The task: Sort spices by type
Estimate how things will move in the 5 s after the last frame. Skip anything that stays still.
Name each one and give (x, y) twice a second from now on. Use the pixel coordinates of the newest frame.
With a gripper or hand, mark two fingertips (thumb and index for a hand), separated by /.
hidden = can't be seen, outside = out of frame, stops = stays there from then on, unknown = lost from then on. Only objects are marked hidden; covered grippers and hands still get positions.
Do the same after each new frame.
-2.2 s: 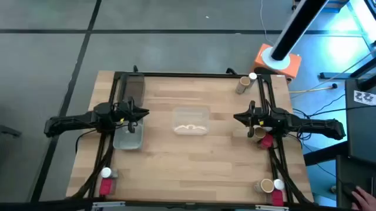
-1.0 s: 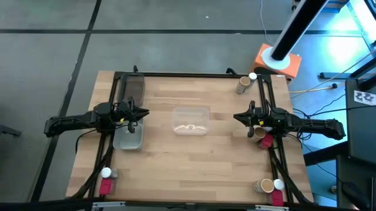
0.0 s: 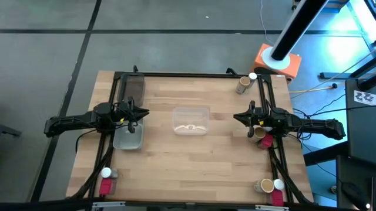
robot's left gripper: (149, 111)/(149, 112) (149, 111)/(149, 112) (148, 109)/(148, 110) (142, 100)/(142, 101) (136, 97)/(137, 98) (135, 96)/(136, 98) stops
robot's right gripper: (233, 117)/(233, 116) (233, 116)/(234, 115) (240, 99)/(241, 98) (246, 86)/(247, 85) (246, 70)/(247, 69) (247, 67)/(247, 66) (242, 83)/(247, 77) (245, 82)/(250, 72) (243, 87)/(246, 76) stops

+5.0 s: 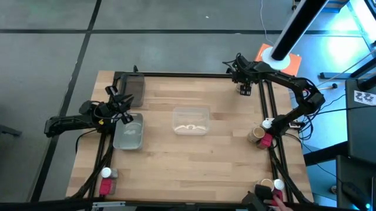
spice jar with tan lid: (242, 85) (239, 86) (237, 87) (237, 87) (236, 89) (237, 91) (239, 94) stops
human hand: (271, 207)/(274, 196) (269, 209)/(271, 200) (269, 210)/(270, 203) (270, 210)/(272, 205) outside outside outside outside outside outside outside
robot's right gripper: (243, 87)/(245, 77) (239, 91)/(241, 81) (237, 90)/(240, 80) (236, 89)/(240, 80) (236, 87)/(241, 79) (235, 89)/(240, 80) (234, 93)/(240, 85) (236, 95)/(244, 90) (236, 98)/(244, 94) stops

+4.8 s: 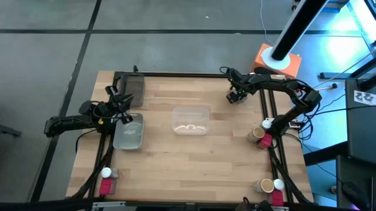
spice jar with tan lid: (239, 96) (235, 97) (218, 97) (200, 102) (188, 109) (183, 111) (179, 114) (183, 115) (180, 115) stops
robot's right gripper: (234, 98)/(242, 94) (232, 99)/(239, 94) (213, 101)/(218, 94) (199, 108)/(203, 99) (183, 118)/(185, 108) (180, 118)/(183, 109) (177, 119)/(180, 110) (177, 120)/(180, 109) (177, 120)/(180, 108) (180, 120)/(183, 107) (194, 114)/(198, 101)

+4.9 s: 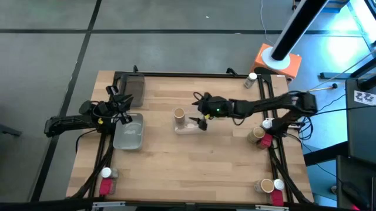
robot's left gripper: (132, 95)/(133, 97) (132, 95)/(133, 96) (147, 97)/(148, 99) (166, 114)/(166, 115) (163, 144)/(163, 146) (170, 142)/(170, 145) (142, 143)/(145, 152) (125, 154)/(129, 163) (114, 162)/(117, 171) (109, 166)/(111, 176) (109, 167)/(111, 177)
robot's right gripper: (190, 116)/(193, 103) (210, 104)/(216, 90) (210, 104)/(215, 91) (209, 107)/(211, 92) (206, 113)/(206, 98) (204, 118)/(203, 103) stops

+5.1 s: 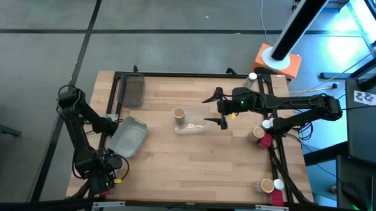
spice bottle with white cap: hidden hidden hidden hidden (141, 152) (138, 136) hidden hidden hidden hidden hidden
robot's left gripper: (109, 167)/(111, 176) (108, 169)/(110, 176) (114, 167)/(116, 174) (121, 168)/(124, 174) (137, 148)/(141, 155) (127, 125)/(133, 130) (129, 122)/(134, 127) (128, 123)/(133, 128) (128, 123)/(133, 127) (128, 125)/(133, 130) (125, 123)/(133, 130)

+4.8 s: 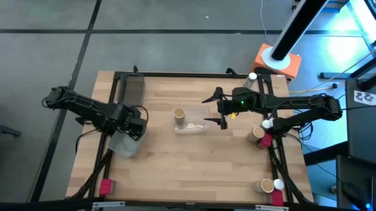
robot's left gripper: (128, 124)/(134, 130) (131, 118)/(139, 125) (157, 100)/(162, 110) (171, 100)/(175, 111) stops
robot's right gripper: (204, 118)/(202, 103) (204, 118)/(202, 103) (209, 113)/(211, 98) (225, 94)/(233, 81) (241, 77)/(252, 68) (246, 71)/(258, 64) (247, 73)/(259, 67) (247, 73)/(258, 67) (247, 76)/(258, 70) (246, 81)/(256, 74) (246, 84)/(256, 77)

